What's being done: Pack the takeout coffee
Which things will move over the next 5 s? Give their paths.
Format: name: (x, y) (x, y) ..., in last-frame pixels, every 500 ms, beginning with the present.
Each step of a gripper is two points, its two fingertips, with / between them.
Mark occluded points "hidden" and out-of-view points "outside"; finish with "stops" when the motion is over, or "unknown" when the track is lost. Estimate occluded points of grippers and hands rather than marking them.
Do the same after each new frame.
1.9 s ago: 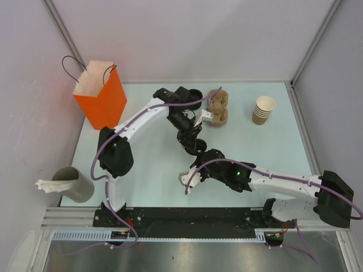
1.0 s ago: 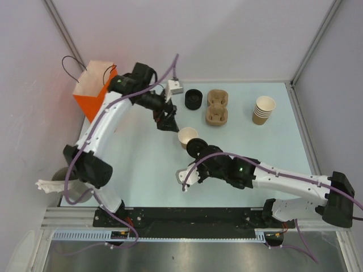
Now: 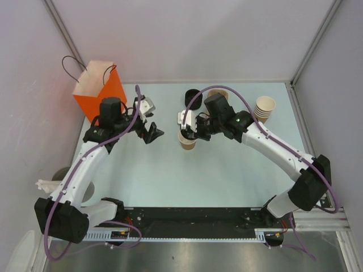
robot's left gripper: (153, 115)/(164, 132) (157, 122)/(166, 139) (160, 124)/(168, 140) (160, 125)/(168, 142) stops
robot's right gripper: (189, 135)/(189, 135) (186, 132)/(186, 131) (184, 134)/(184, 133) (183, 132)/(183, 131) (186, 135)/(186, 134) (185, 137)/(185, 137) (184, 139)/(184, 138) (185, 139)/(185, 139) (185, 141)/(186, 138) (185, 143)/(187, 137) (186, 140)/(190, 126)

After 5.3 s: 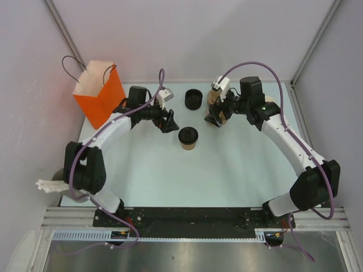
robot's left gripper: (170, 117)/(179, 128) (179, 125)/(187, 131) (181, 127)/(189, 133) (182, 130)/(189, 136) (184, 132)/(189, 136) stops
robot's right gripper: (205, 119)/(214, 103) (207, 128)/(217, 113) (208, 129)/(217, 114) (207, 129)/(217, 115) (207, 130)/(215, 120) (202, 131)/(207, 126) (200, 131)/(203, 129) (199, 131)/(202, 130) (199, 132)/(200, 131) (198, 131)/(200, 131) (199, 123)/(201, 123)

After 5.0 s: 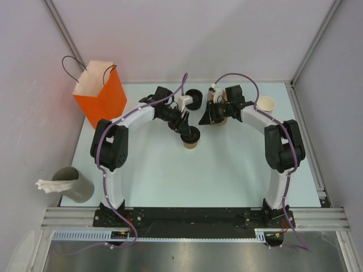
robot's left gripper: (186, 132)/(191, 136) (186, 132)/(191, 136) (187, 132)/(191, 136) (187, 132)/(191, 136) (186, 132)/(191, 136) (186, 132)/(191, 136) (187, 131)/(192, 135) (186, 130)/(192, 135) (183, 127)/(190, 132) (183, 126)/(189, 131) (177, 122)/(184, 127)
robot's right gripper: (199, 124)/(202, 123) (195, 126)/(198, 125) (191, 125)/(193, 125) (191, 126)/(193, 126) (191, 126)/(193, 126) (192, 125)/(196, 123) (199, 124)/(207, 123) (193, 131)/(200, 130) stops

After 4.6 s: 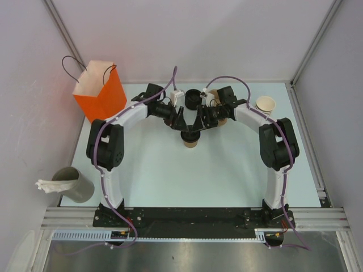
robot's left gripper: (182, 125)/(188, 130) (176, 122)/(183, 126) (175, 125)/(182, 129) (180, 128)/(183, 130) (178, 126)/(183, 130) (177, 131)/(181, 136) (180, 138)/(183, 141) (180, 136)/(183, 137) (180, 137)/(182, 138) (181, 138)/(182, 138) (177, 132)/(181, 134)

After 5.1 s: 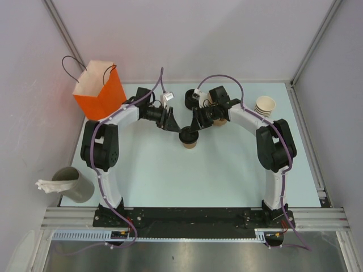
robot's left gripper: (177, 128)/(181, 131) (170, 116)/(175, 121) (156, 101)/(164, 109) (126, 93)/(142, 102) (113, 109)/(132, 120) (113, 112)/(132, 123) (110, 113)/(130, 123) (109, 114)/(129, 124) (108, 113)/(128, 123) (107, 113)/(127, 123) (105, 111)/(125, 119)
robot's right gripper: (190, 132)/(194, 130) (190, 132)/(197, 129) (192, 128)/(202, 123) (201, 120)/(210, 108) (204, 143)/(210, 125) (195, 143)/(197, 129) (191, 142)/(192, 132) (190, 143)/(191, 134) (188, 142)/(189, 137) (188, 140)/(188, 139) (192, 140)/(192, 139)

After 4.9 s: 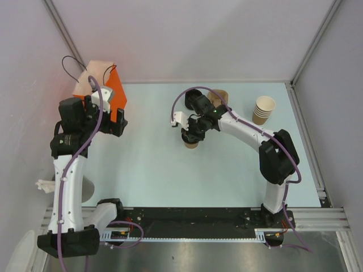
brown paper cup: (191, 138) (210, 137) (230, 138) (240, 142) (245, 146) (247, 148) (250, 148) (251, 148) stops
black cup lid: (191, 135) (210, 134) (231, 135) (241, 139) (246, 143) (249, 145) (251, 145) (253, 145) stops
orange paper bag: (101, 96) (101, 96) (101, 96) (101, 96) (107, 96) (144, 107) (168, 122) (174, 129) stops
robot's left gripper: (106, 113)/(126, 121) (98, 96)/(119, 104) (92, 69)/(113, 77) (103, 65)/(111, 68) (124, 70)/(124, 70) (158, 78)/(158, 78) (181, 104)/(181, 104) (194, 117)/(194, 119) (194, 100)/(201, 124) (167, 76)/(181, 97) (147, 74)/(162, 88)
robot's right gripper: (190, 140)/(190, 139) (206, 138)/(207, 137) (230, 138)/(230, 137) (239, 143)/(239, 143) (242, 145)/(243, 145) (245, 147)/(246, 147) (247, 147)/(247, 146) (249, 146)/(250, 146) stops

